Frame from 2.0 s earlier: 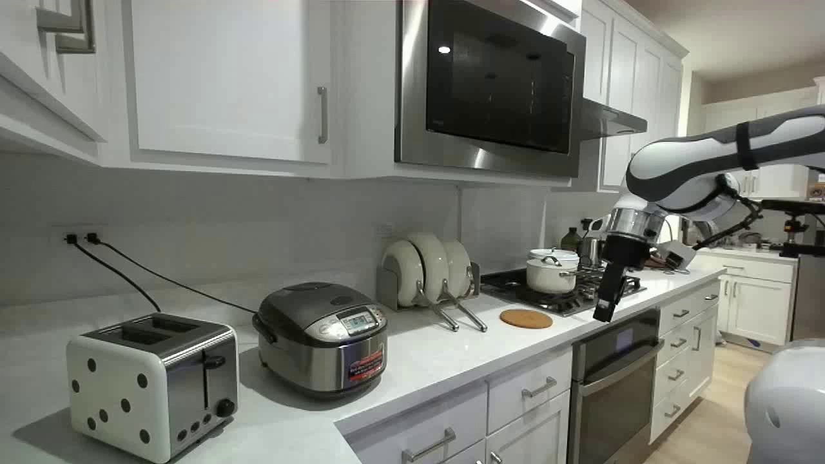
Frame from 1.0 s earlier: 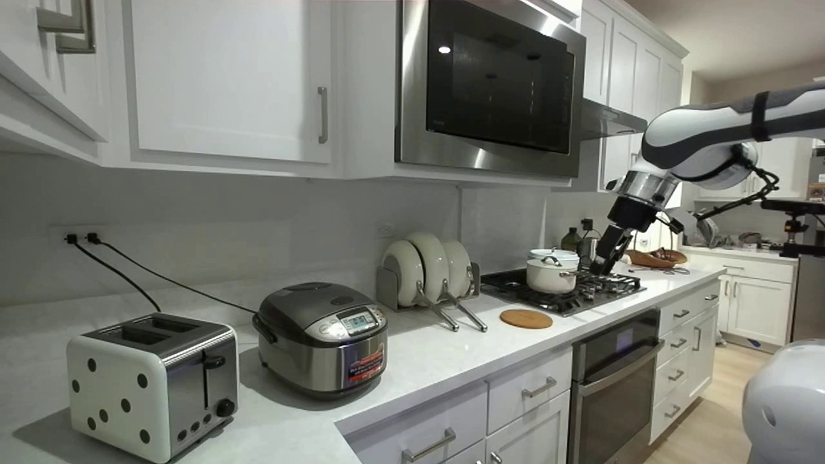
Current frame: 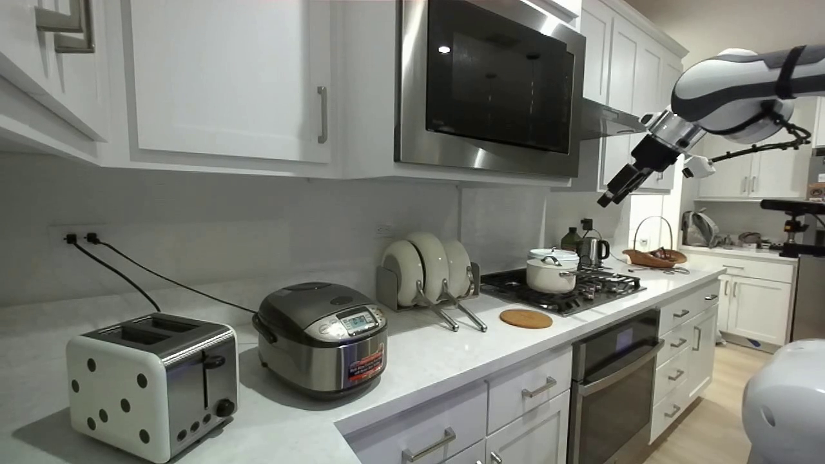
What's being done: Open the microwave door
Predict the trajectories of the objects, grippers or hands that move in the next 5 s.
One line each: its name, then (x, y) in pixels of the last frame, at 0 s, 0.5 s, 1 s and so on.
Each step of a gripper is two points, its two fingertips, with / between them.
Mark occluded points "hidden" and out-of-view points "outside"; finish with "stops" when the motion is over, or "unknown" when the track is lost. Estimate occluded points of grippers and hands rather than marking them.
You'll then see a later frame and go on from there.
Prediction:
gripper: (614, 202)/(602, 205) (634, 173)/(620, 178) (628, 147)/(612, 153) (625, 130)/(605, 137) (613, 127)/(592, 135) (590, 131)/(583, 134) (586, 128)/(585, 128) (570, 135)/(570, 135) (563, 131)/(563, 131) (563, 131)/(563, 131) (571, 130)/(571, 130)

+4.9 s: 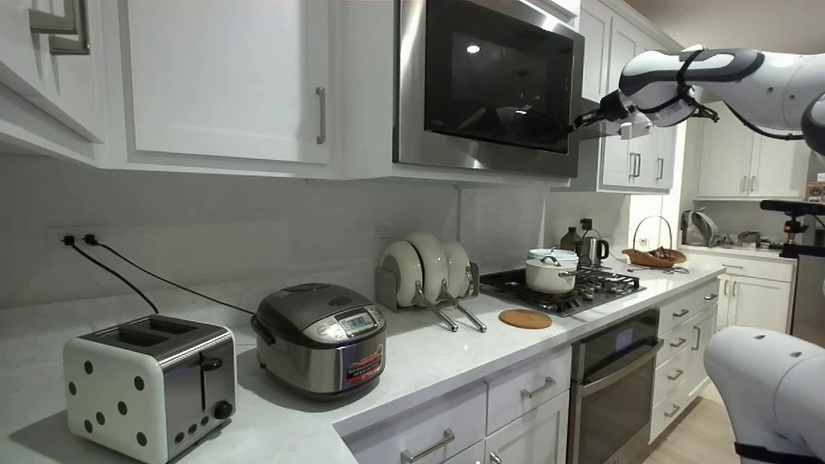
black microwave door: (503, 76) (505, 74) (508, 72) (510, 70) (512, 69) (515, 68) (519, 66) (523, 65) stops
gripper: (569, 130)/(569, 130) (575, 127)/(575, 127) (584, 119)/(584, 119) (590, 117)/(590, 117) (594, 116)/(593, 116) (601, 113)/(597, 115) (623, 105)/(609, 112) (627, 109)/(611, 117) (629, 110)/(613, 116) (633, 111)/(619, 115) (635, 113)/(622, 115)

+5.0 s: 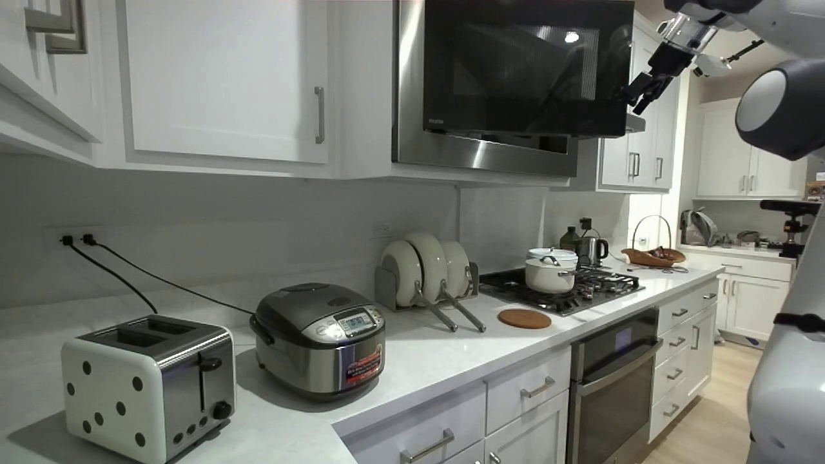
black microwave door: (528, 62) (530, 61) (530, 61) (530, 61) (530, 61) (530, 61) (530, 61) (532, 60) (537, 57) (542, 54) (544, 53)
gripper: (635, 113)/(622, 115) (638, 115)/(624, 115) (653, 116)/(638, 115) (684, 108)/(668, 106) (699, 106)/(680, 106) (674, 119)/(655, 122) (623, 131)/(616, 133) (600, 123)/(600, 123) (605, 113)/(605, 113) stops

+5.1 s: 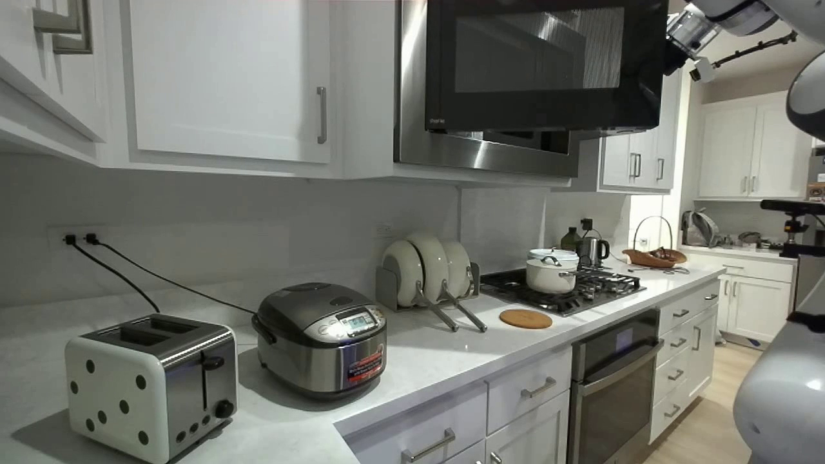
gripper: (609, 112)/(609, 112) (623, 113)/(623, 113) (628, 118)/(628, 118) (628, 119)/(628, 118) (629, 115)/(628, 114) (636, 120)/(631, 119) (644, 119)/(633, 118) (661, 107)/(646, 111) (696, 113)/(676, 120) (705, 113)/(685, 119) (734, 112)/(716, 113)

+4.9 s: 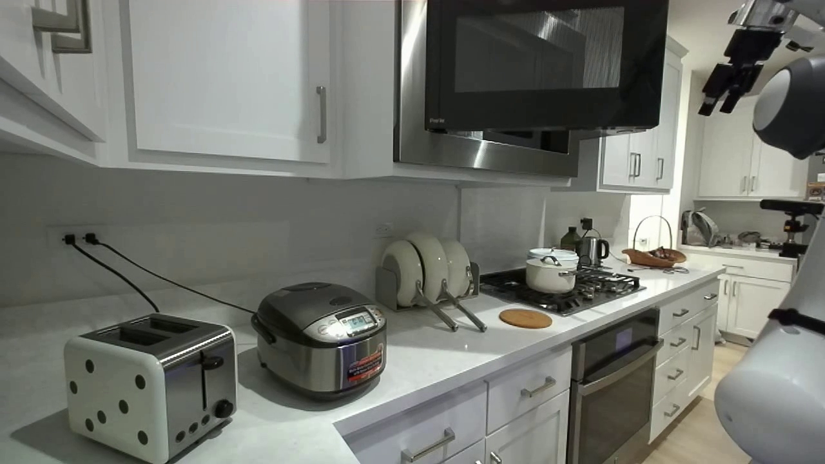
gripper: (724, 112)/(705, 115) (762, 110)/(748, 107) (794, 109)/(796, 100) (801, 132)/(823, 117) (740, 137)/(770, 122) (675, 135)/(695, 125) (638, 140)/(653, 132) (625, 135)/(634, 130) (630, 126)/(639, 121) (635, 122)/(644, 117) (630, 118)/(634, 116)

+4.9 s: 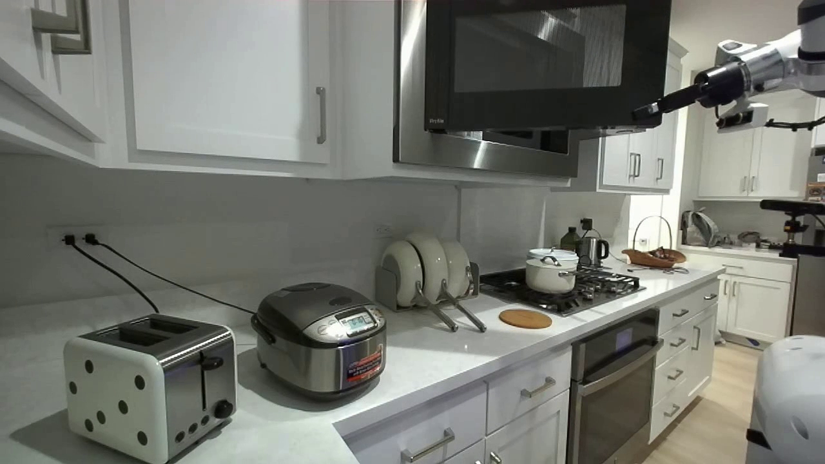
black microwave door: (545, 52) (549, 48) (554, 44) (560, 36) (561, 34) (561, 34) (561, 34) (561, 30) (561, 24) stops
gripper: (630, 118)/(634, 116) (636, 115)/(640, 113) (658, 105)/(665, 102) (748, 78)/(784, 72) (718, 90)/(748, 84) (623, 115)/(638, 109) (598, 125)/(607, 119) (586, 129)/(597, 117) (577, 135)/(596, 116) (572, 145)/(590, 125) (581, 161)/(587, 148)

